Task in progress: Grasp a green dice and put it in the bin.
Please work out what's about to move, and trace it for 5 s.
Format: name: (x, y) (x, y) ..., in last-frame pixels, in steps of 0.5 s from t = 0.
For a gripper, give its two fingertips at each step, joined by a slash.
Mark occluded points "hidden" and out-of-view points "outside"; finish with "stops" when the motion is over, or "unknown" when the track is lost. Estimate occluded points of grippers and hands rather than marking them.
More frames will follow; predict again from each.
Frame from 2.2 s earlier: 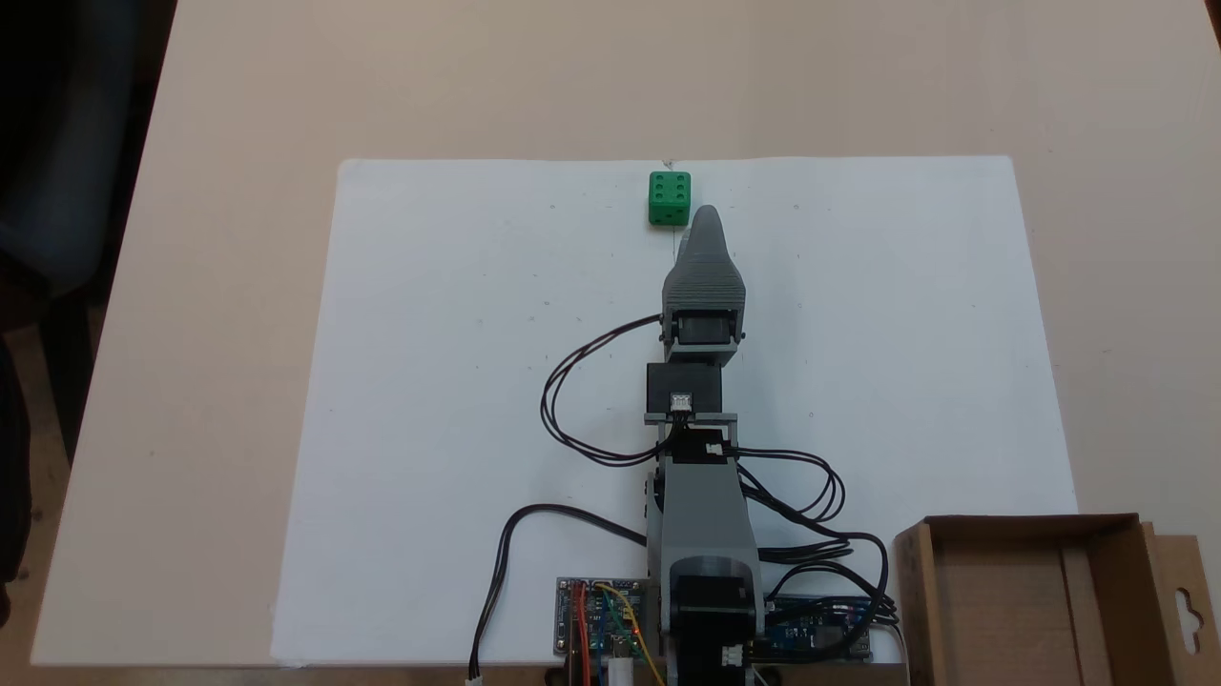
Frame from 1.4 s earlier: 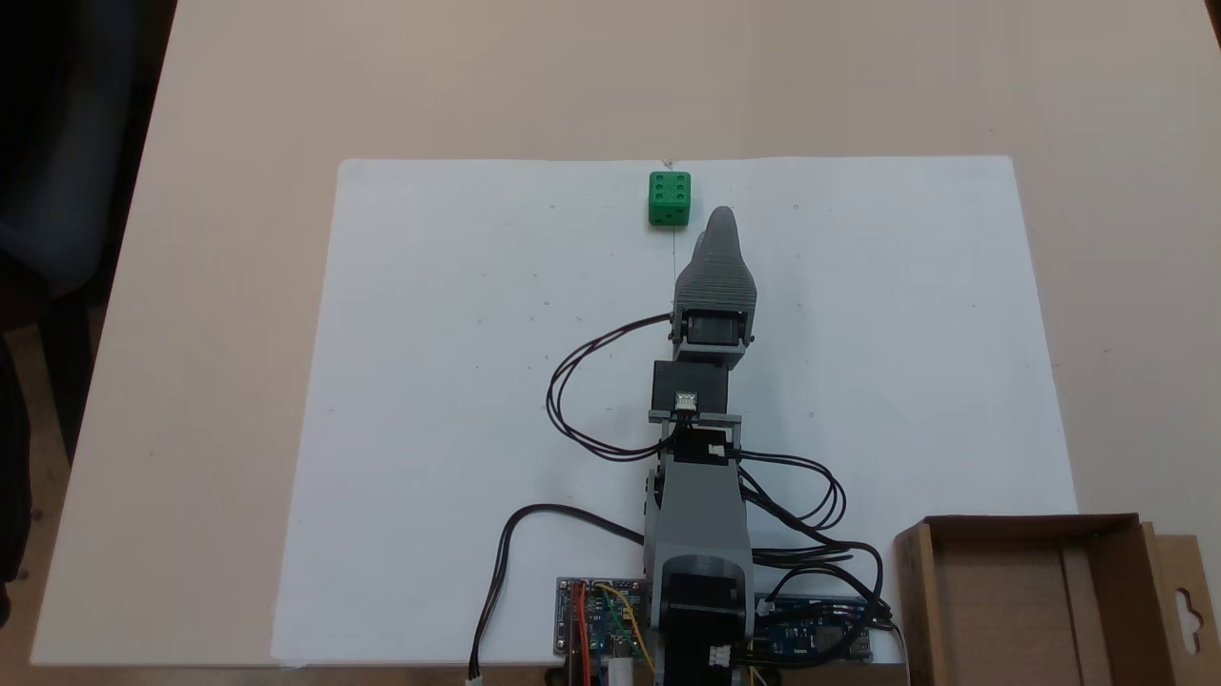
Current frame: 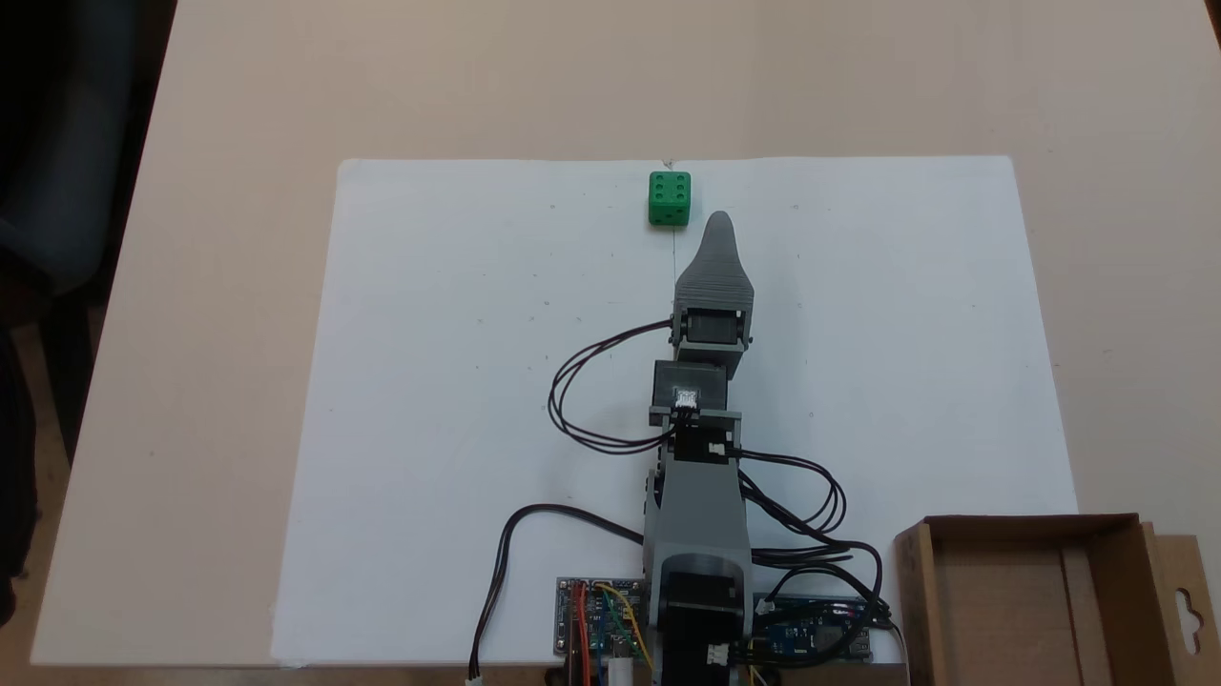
gripper: (720, 210)/(716, 216) (716, 58)/(710, 105) (693, 3)/(691, 77) (677, 40)/(682, 108) (662, 55)/(671, 119) (645, 64)/(657, 125) (644, 80)/(655, 138) (645, 92)/(656, 148) (646, 99)/(655, 150) (659, 110)/(666, 150) (677, 110)/(681, 140)

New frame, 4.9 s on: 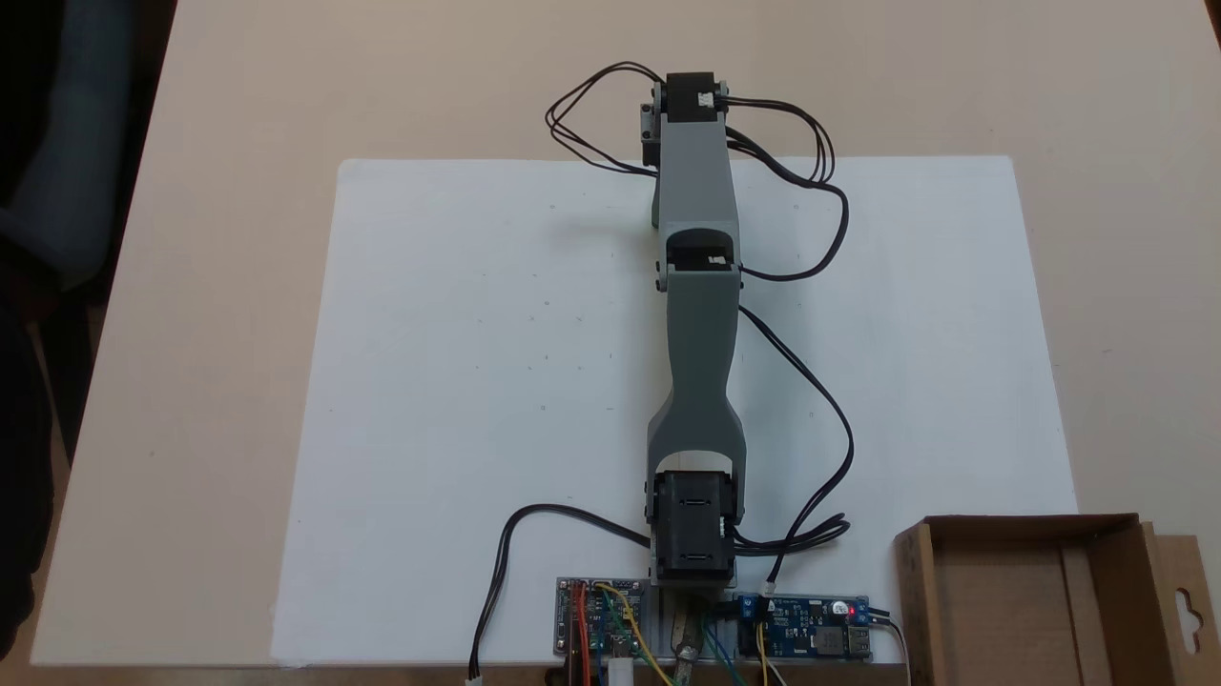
gripper: (671, 114)/(675, 144) (863, 31)/(854, 69) (1154, 202)/(1112, 234) outside/(1213, 525) (1178, 628)/(1127, 598) outside/(1151, 584) outside outside/(919, 9) (730, 105)/(727, 169) (704, 204)/(700, 252) (692, 221)/(689, 255)

